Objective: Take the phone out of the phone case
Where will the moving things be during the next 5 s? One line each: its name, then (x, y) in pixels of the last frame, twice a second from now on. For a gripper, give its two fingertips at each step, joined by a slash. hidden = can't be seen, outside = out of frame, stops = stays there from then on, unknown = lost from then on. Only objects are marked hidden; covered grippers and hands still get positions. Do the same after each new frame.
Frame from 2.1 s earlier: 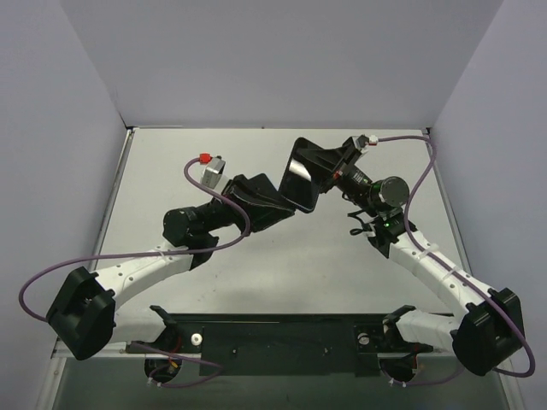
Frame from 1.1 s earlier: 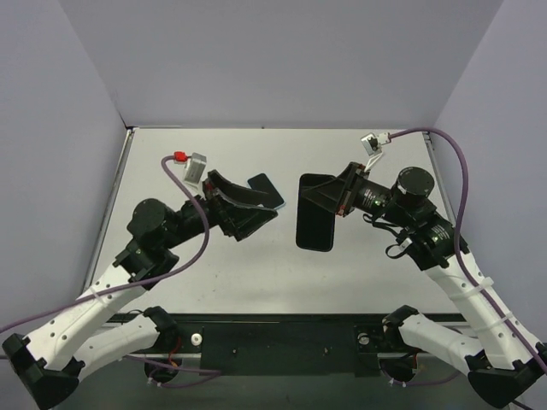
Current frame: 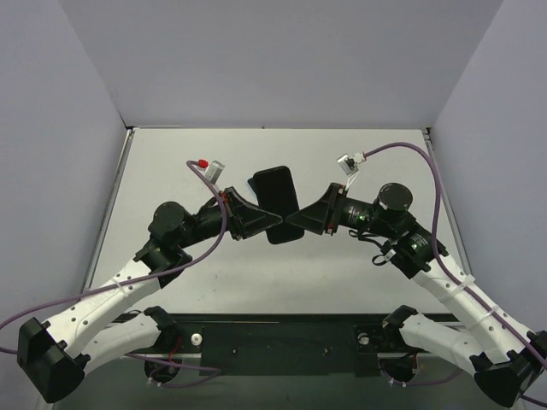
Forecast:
dark smartphone: (279, 205) (276, 202) (273, 209) (271, 207) (265, 207) (261, 215) (255, 224) (260, 231) (241, 210) (241, 205) (240, 202)
black phone case: (279, 205) (276, 202) (273, 209) (271, 207) (265, 207) (261, 215) (255, 224) (260, 231) (241, 210) (241, 205) (240, 202)
robot's left gripper: (281, 215)/(281, 216) (279, 211)/(279, 212) (273, 191)/(274, 192) (271, 184)/(272, 184) (268, 185)/(268, 185) (266, 192)/(265, 193) (264, 205)/(262, 206) (278, 208)/(276, 209) (244, 183)/(244, 183) (242, 179)/(242, 179) (241, 176)/(241, 176)
robot's right gripper: (287, 219)/(290, 217) (283, 222)/(283, 221) (281, 230)/(281, 229) (283, 241)/(285, 237) (279, 245)/(281, 240) (275, 255)/(275, 251) (269, 266)/(268, 261) (270, 263)/(271, 258) (287, 240)/(313, 228) (263, 233)/(272, 232) (256, 231)/(263, 231)

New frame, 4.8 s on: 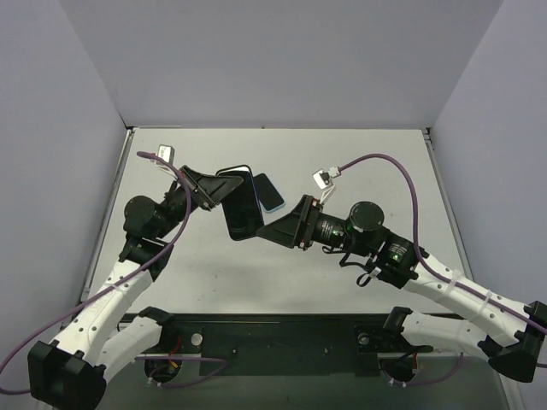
dark smartphone: (240, 202) (238, 200) (237, 200) (253, 190) (275, 179) (280, 178) (280, 181) (278, 183) (272, 184) (279, 189) (279, 193)
black phone case: (240, 202) (238, 200) (237, 200) (253, 190) (275, 179) (280, 178) (280, 181) (278, 183) (272, 184) (279, 189) (279, 193)
robot's left gripper: (241, 178)/(241, 177) (239, 175)/(239, 174) (238, 175)/(237, 174) (238, 172)/(237, 171) (241, 197)/(244, 197) (264, 214)/(267, 215) (268, 210)/(270, 212) (269, 212)/(270, 214) (264, 218)/(265, 220) (253, 215)/(260, 235) (265, 204)/(267, 214)
robot's right gripper: (257, 231)/(264, 232) (255, 229)/(262, 229) (251, 223)/(257, 224) (235, 218)/(238, 219) (260, 208)/(261, 208) (276, 199)/(277, 200) (274, 203)/(274, 205) (274, 207)/(274, 208) (272, 203)/(270, 205) (278, 210)/(278, 211) (277, 217)/(278, 217)

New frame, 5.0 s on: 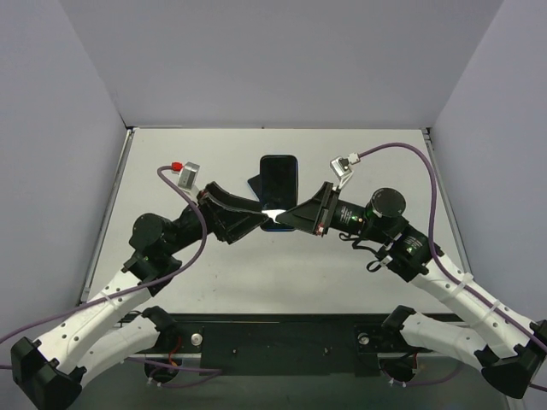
dark smartphone: (279, 193) (284, 189) (283, 186) (278, 182) (278, 179) (277, 176) (280, 181) (297, 223) (317, 234) (299, 238) (243, 262)
black phone case: (279, 193) (284, 189) (283, 186) (278, 183) (277, 181) (276, 177) (268, 173) (213, 161) (209, 178) (209, 190) (209, 190)
robot's left gripper: (266, 205)/(267, 214) (271, 213)/(271, 217) (272, 219)/(272, 219) (269, 216)/(269, 217) (260, 214)/(265, 237) (260, 199)/(265, 209) (270, 191)/(270, 191) (208, 178)/(209, 177) (202, 190)/(203, 189) (187, 199)/(204, 188) (159, 181)/(181, 170)
robot's right gripper: (277, 217)/(278, 217) (281, 213)/(282, 214) (280, 213)/(281, 213) (280, 202)/(278, 203) (280, 199)/(279, 201) (276, 196)/(275, 198) (276, 195)/(275, 197) (297, 246)/(300, 246) (318, 255)/(321, 254) (300, 257)/(303, 257) (236, 281)/(239, 281)

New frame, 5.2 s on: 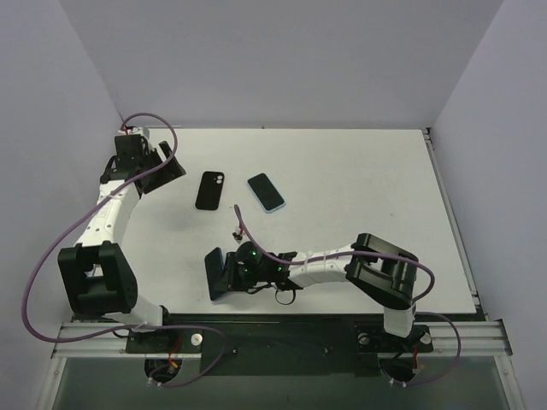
phone in light blue case: (266, 192) (266, 192) (266, 192) (266, 192) (266, 192) (272, 204) (284, 227) (285, 234) (282, 233) (276, 233) (274, 234)
robot's left gripper: (162, 183)/(183, 172) (165, 181)/(186, 170) (171, 178)/(189, 166) (176, 175)/(193, 164) (178, 176)/(195, 164) (188, 179)/(203, 167) (250, 247)/(260, 229) (275, 242)/(283, 226) (282, 221)/(283, 220) (279, 221)/(280, 221) (278, 222)/(278, 222)
robot's right gripper: (216, 288)/(221, 288) (234, 266)/(259, 264) (270, 202)/(294, 196) (258, 211)/(280, 202) (258, 210)/(280, 201) (268, 219)/(287, 212) (280, 245)/(300, 244) (279, 249)/(297, 250) (286, 258)/(305, 254) (287, 272)/(292, 266) (279, 276)/(281, 269)

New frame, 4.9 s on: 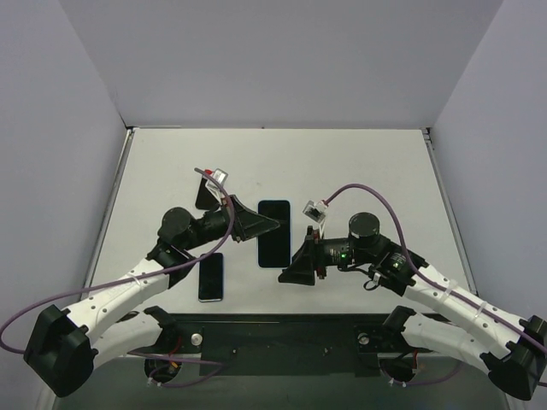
phone in light blue case: (274, 234) (272, 233) (266, 237) (264, 231) (265, 215) (261, 215) (253, 215) (251, 213) (258, 204) (258, 211) (254, 221)
robot's left gripper: (279, 222)/(279, 222) (277, 220)/(277, 220) (273, 224)/(271, 224) (271, 219)/(269, 218) (265, 199)/(264, 199) (264, 203)/(263, 203) (251, 199)/(249, 199) (250, 198)/(247, 198) (256, 194)/(253, 193) (265, 192)/(262, 190) (253, 209)/(250, 209)
robot's right gripper: (279, 277)/(282, 269) (278, 271)/(278, 269) (272, 280)/(271, 274) (269, 270)/(269, 264) (262, 259)/(273, 240) (252, 256)/(258, 244) (246, 253)/(252, 245) (244, 249)/(248, 244) (245, 246)/(247, 241) (246, 249)/(247, 242) (262, 270)/(274, 245)

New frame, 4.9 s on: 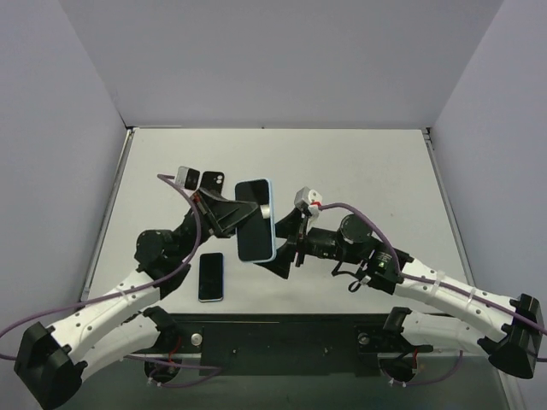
phone in light blue case: (255, 220) (254, 222) (257, 221) (259, 218) (254, 213) (259, 203) (260, 217) (256, 214) (255, 212) (257, 210) (266, 206)
robot's left gripper: (260, 203)/(257, 202) (261, 206)/(259, 206) (262, 206)/(261, 206) (263, 204)/(262, 203) (261, 198)/(258, 197) (262, 189)/(261, 188) (262, 202)/(263, 202) (259, 200)/(259, 199) (259, 196)/(259, 195) (260, 199)/(259, 198) (251, 221)/(251, 224)
robot's right gripper: (253, 259)/(263, 233) (273, 271)/(280, 246) (264, 261)/(267, 250) (264, 259)/(265, 254) (265, 250)/(267, 242) (274, 239)/(280, 233) (291, 244)/(302, 236) (269, 244)/(275, 242) (264, 240)/(270, 239) (251, 232)/(253, 232) (267, 222)/(268, 223)

